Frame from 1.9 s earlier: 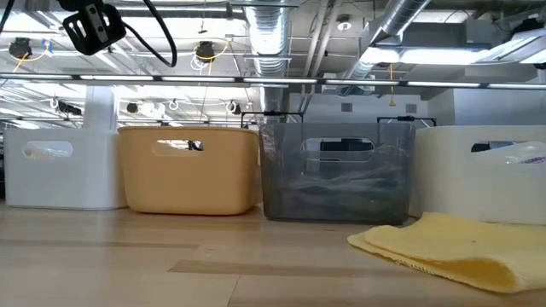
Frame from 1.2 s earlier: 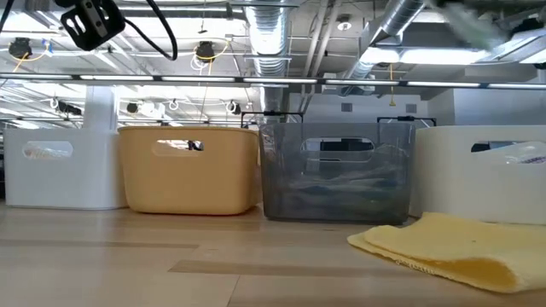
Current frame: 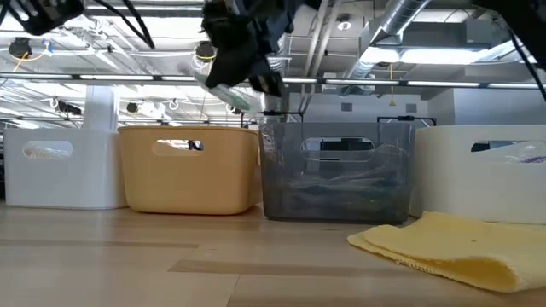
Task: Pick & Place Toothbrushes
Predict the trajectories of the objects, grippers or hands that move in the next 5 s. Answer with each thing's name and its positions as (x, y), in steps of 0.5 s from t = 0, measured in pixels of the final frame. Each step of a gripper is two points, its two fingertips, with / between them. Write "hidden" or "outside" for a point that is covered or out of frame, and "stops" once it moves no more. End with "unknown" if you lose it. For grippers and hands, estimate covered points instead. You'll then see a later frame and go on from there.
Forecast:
packaged green toothbrush: (222, 89) (229, 128) (235, 135) hidden hidden hidden hidden hidden hidden hidden hidden
robot's left gripper: outside outside outside outside outside (167, 44)/(167, 44) (233, 103)/(233, 103) (255, 125)/(255, 125) (263, 76)/(263, 76) (271, 2)/(271, 2) outside
robot's right gripper: (214, 91)/(214, 91) (220, 125)/(222, 127) (215, 119)/(223, 129) (234, 43)/(243, 79) (331, 11)/(329, 25) outside outside outside outside outside outside

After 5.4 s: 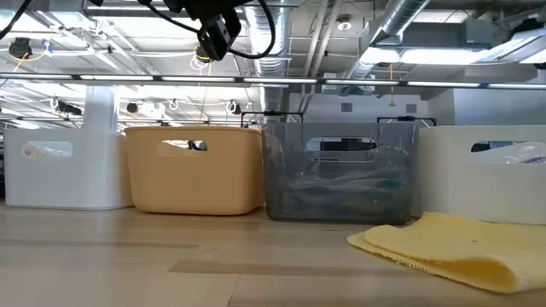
packaged purple toothbrush: hidden hidden hidden hidden hidden (503, 71) (438, 100) (452, 105) (473, 128) (488, 151) (490, 153)
robot's left gripper: outside outside outside outside (250, 3)/(249, 3) (226, 23)/(226, 22) (206, 5)/(206, 5) outside outside outside outside
robot's right gripper: outside outside outside outside outside outside (457, 105)/(457, 105) (459, 109)/(459, 109) (477, 134)/(477, 134) (486, 155)/(486, 155) (485, 156)/(485, 156)

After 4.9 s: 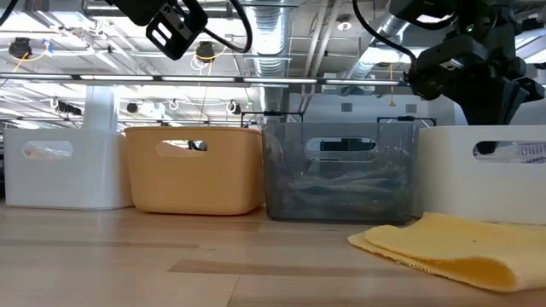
robot's left gripper: outside outside outside outside outside outside outside outside outside (233, 16)/(233, 16) (287, 44)/(287, 44)
robot's right gripper: (485, 156)/(485, 156) (488, 156)/(495, 157) (458, 140)/(471, 145) (425, 140)/(434, 145) (427, 155)/(433, 157) (438, 158)/(438, 158) (448, 158)/(448, 158) (433, 161)/(433, 161) (429, 144)/(436, 149) (441, 85)/(448, 85) (441, 69)/(444, 84)

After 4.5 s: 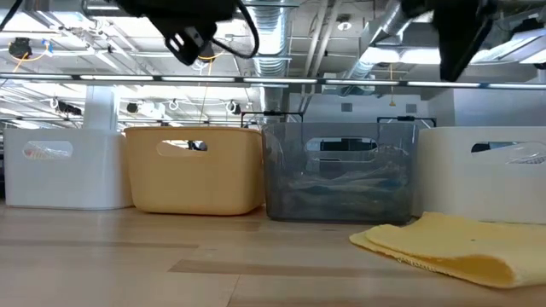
robot's left gripper: (233, 16)/(233, 16) (287, 44)/(287, 44) (291, 38)/(291, 37) (288, 23)/(288, 23) (285, 16)/(285, 16) (280, 20)/(280, 20) (278, 14)/(278, 14) (275, 8)/(275, 8) stops
robot's right gripper: (441, 85)/(448, 85) (441, 69)/(444, 84) (427, 74)/(442, 83) (426, 96)/(438, 101) (434, 164)/(444, 164) (441, 183)/(448, 182) (436, 185)/(443, 184) (455, 189)/(455, 189) (444, 197)/(461, 195) (440, 203)/(461, 200) (446, 198)/(448, 198)

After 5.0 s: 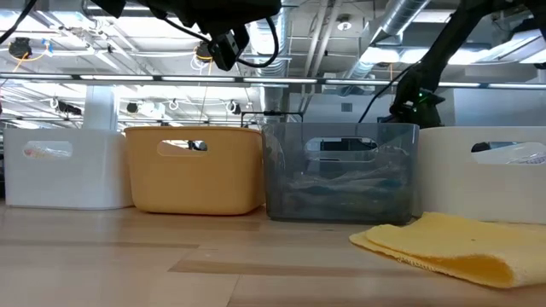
toothbrush in clear wrapper: hidden hidden hidden hidden (467, 81) (470, 115) (479, 148) (485, 154) stops
robot's left gripper: (274, 6)/(274, 6) (274, 6)/(274, 6) (274, 6)/(274, 6) (275, 8)/(275, 8) (275, 8)/(275, 8) (275, 8)/(274, 7) (274, 6)/(274, 6) (274, 6)/(274, 6) (274, 6)/(274, 6) (266, 10)/(266, 9) outside
robot's right gripper: (446, 198)/(448, 198) (451, 196)/(451, 196) (430, 178)/(430, 178) (426, 120)/(426, 120) (436, 79)/(436, 79) (456, 112)/(456, 112) (443, 155)/(443, 155) (452, 158)/(455, 159) (469, 81)/(478, 97) outside outside/(543, 42)

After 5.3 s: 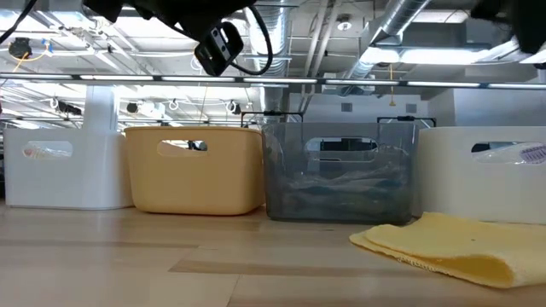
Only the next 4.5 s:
robot's left gripper: outside outside (265, 12)/(265, 12) (264, 19)/(263, 18) (261, 16)/(261, 16) (262, 11)/(262, 11) outside outside outside outside
robot's right gripper: outside/(537, 55) outside outside outside outside outside outside outside outside outside

